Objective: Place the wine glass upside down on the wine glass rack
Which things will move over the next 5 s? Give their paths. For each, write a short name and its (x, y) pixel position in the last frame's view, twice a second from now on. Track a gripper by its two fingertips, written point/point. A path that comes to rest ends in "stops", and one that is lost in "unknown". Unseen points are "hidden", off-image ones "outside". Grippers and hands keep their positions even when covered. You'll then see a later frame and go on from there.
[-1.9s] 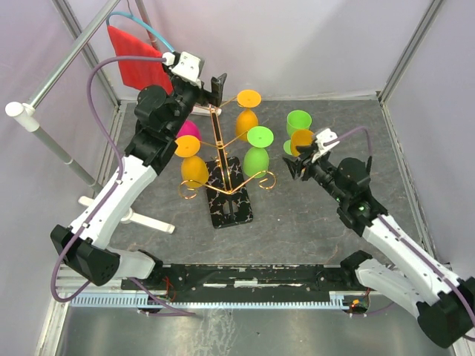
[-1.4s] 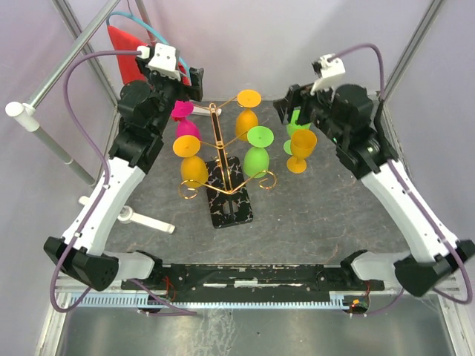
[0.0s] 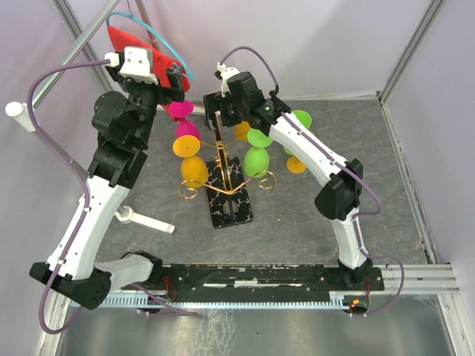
gold wine glass rack with black base: (226, 174) (226, 173) (226, 172) (228, 164) (235, 154) (240, 152) stops
pink wine glass: (186, 125) (187, 123) (189, 120) (202, 111) (216, 101) stops
orange wine glass: (247, 115) (249, 115) (252, 114) (263, 110) (274, 104) stops
orange wine glass: (191, 162) (192, 161) (192, 159) (198, 148) (209, 135) (212, 133) stops
green wine glass: (257, 152) (257, 152) (258, 153) (264, 150) (272, 142) (276, 138) stops
robot's left gripper: (143, 62)/(179, 66) (143, 62)/(179, 66) (142, 62)/(178, 66) (142, 62)/(179, 67) (145, 62)/(181, 67) (148, 62)/(183, 68) (148, 62)/(183, 68) (151, 62)/(186, 68) (181, 64)/(211, 77) stops
robot's right gripper: (206, 123)/(229, 116) (207, 117)/(230, 112) (211, 113)/(236, 109) (221, 107)/(245, 105) (237, 96)/(262, 94) (235, 98)/(258, 95) (235, 98)/(259, 95) (254, 100)/(279, 95) (305, 118)/(331, 120) (309, 141)/(329, 143) (310, 144)/(318, 145)

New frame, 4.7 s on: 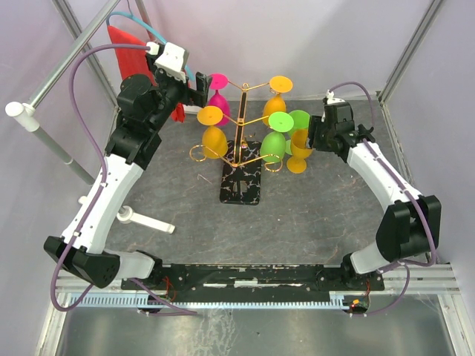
orange wine glass: (301, 151) (311, 143) (320, 135) (337, 128) (350, 125) (334, 123) (310, 109) (262, 106) (250, 106) (251, 102) (244, 103)
robot's left gripper: (181, 64)/(211, 77) (182, 65)/(212, 77) (187, 69)/(216, 78) (194, 96)/(220, 100) (182, 89)/(207, 94) (205, 93)/(218, 89) (210, 90)/(210, 80) (225, 93)/(222, 82) (220, 103)/(217, 90) (214, 108)/(214, 94) (216, 111)/(217, 97)
robot's right gripper: (307, 143)/(323, 145) (316, 146)/(316, 146) (336, 126)/(336, 126) (347, 123)/(347, 123) (378, 122)/(378, 122) (364, 129)/(364, 129) (339, 104)/(339, 104) (281, 99)/(281, 99) (269, 94)/(269, 94) (271, 95)/(271, 95) (266, 93)/(266, 93)

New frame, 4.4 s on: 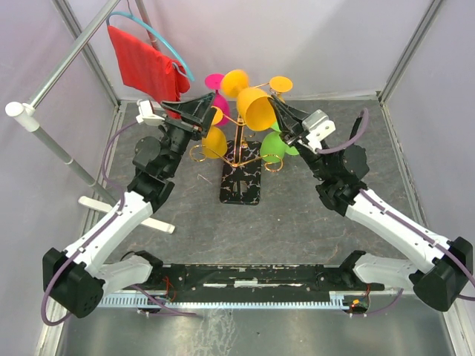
orange wine glass: (252, 102) (245, 103) (238, 104) (227, 117) (224, 121) (224, 114) (211, 112) (203, 157) (200, 190) (208, 187) (213, 181)
robot's left gripper: (215, 107)/(214, 94) (214, 110)/(214, 96) (224, 114)/(219, 99) (220, 112)/(213, 99) (216, 106)/(213, 101) (210, 91)/(210, 91) (202, 76)/(202, 76) (201, 152)/(201, 152) (204, 179)/(204, 179) (212, 176)/(212, 176) (216, 168)/(216, 168)
robot's right gripper: (270, 95)/(270, 95) (268, 93)/(268, 93) (257, 99)/(257, 99) (247, 111)/(247, 111) (243, 116)/(243, 116) (242, 118)/(244, 116) (265, 134)/(285, 118) (304, 130)/(334, 122) (303, 137)/(333, 130) stops

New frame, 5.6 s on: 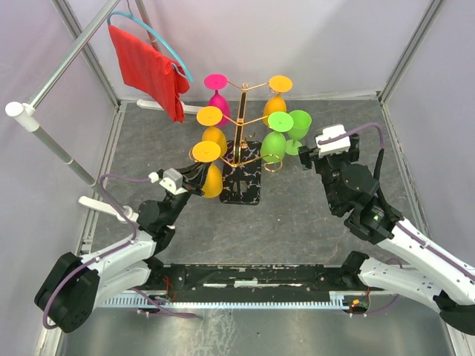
orange wine glass: (208, 170) (197, 170) (201, 174) (204, 172) stops
green wine glass: (297, 131) (297, 131) (297, 131) (297, 131) (297, 131) (297, 131) (297, 131) (297, 131) (298, 132) (314, 118) (331, 98)
robot's left gripper: (209, 157)/(209, 157) (195, 157)/(195, 157) (205, 163)/(205, 163) (198, 160)/(213, 170) (166, 168)/(182, 170) (164, 131)/(182, 133) (193, 108)/(212, 114) (206, 107)/(224, 115) (214, 106)/(231, 115) (225, 92)/(246, 101) (243, 89)/(263, 91)
robot's right gripper: (306, 140)/(337, 132) (306, 141)/(337, 132) (303, 142)/(333, 133) (299, 146)/(329, 136) (317, 134)/(347, 129) (320, 122)/(345, 122) (307, 112)/(326, 115) (305, 120)/(320, 124) (314, 122)/(314, 122) (343, 107)/(343, 107) (351, 89)/(351, 89)

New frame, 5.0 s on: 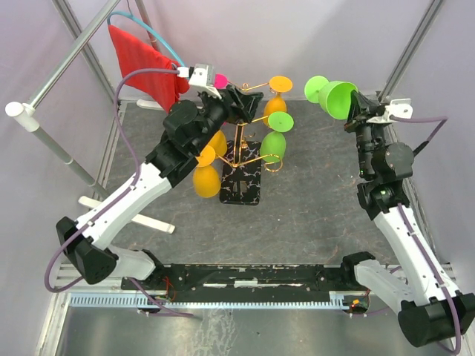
green wine glass: (333, 98) (295, 93) (274, 98) (269, 107) (272, 101) (271, 99) (253, 118) (254, 161) (262, 205) (257, 195) (256, 187)
robot's left gripper: (241, 90)/(262, 93) (256, 85)/(264, 78) (264, 95)/(264, 83) (268, 92)/(265, 82) (261, 82)/(260, 79) (273, 66)/(273, 66) (257, 86)/(258, 86) (265, 144)/(266, 145) (274, 198)/(275, 198) (263, 183)/(263, 184) (261, 174)/(261, 174)
robot's right gripper: (354, 90)/(354, 90) (318, 86)/(318, 86) (295, 91)/(295, 91) (288, 102)/(288, 102) (285, 103)/(285, 103) (281, 110)/(293, 104) (289, 132)/(310, 120) (296, 125)/(326, 113) (317, 118)/(347, 112) (322, 121)/(352, 116) (322, 128)/(352, 122)

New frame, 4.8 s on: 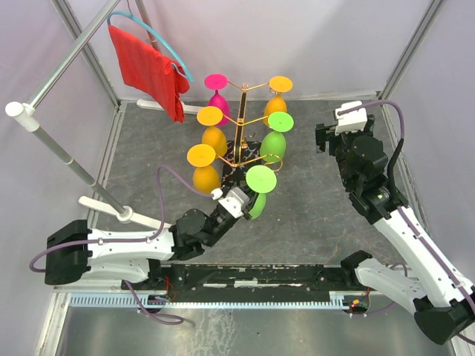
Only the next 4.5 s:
orange wine glass: (205, 171) (205, 171) (205, 171) (208, 172) (215, 172) stops
green wine glass: (258, 191) (253, 180) (261, 176) (269, 174) (276, 174) (280, 179) (278, 184) (283, 189) (286, 194) (286, 182)
gold wine glass rack with black base: (240, 152) (240, 152) (240, 152) (242, 152) (247, 152) (252, 155) stops
pink wine glass: (218, 99) (218, 99) (218, 99) (217, 100) (221, 98) (235, 99) (236, 100) (239, 101) stops
orange wine glass: (277, 102) (277, 102) (277, 102) (276, 101) (280, 102) (293, 108) (295, 109) (298, 111) stops
orange wine glass: (212, 133) (212, 133) (212, 133) (213, 134) (219, 133) (228, 132) stops
green wine glass: (276, 138) (276, 138) (276, 138) (277, 137) (282, 138) (290, 144) (290, 145) stops
robot's left gripper: (264, 179)/(264, 180) (260, 167)/(261, 167) (267, 164)/(267, 165) (279, 161)/(279, 162) (287, 163)/(287, 164) (291, 171)/(293, 173) (287, 171)/(290, 176) (289, 177)/(293, 185) (291, 182)/(294, 190) (276, 180)/(283, 194)

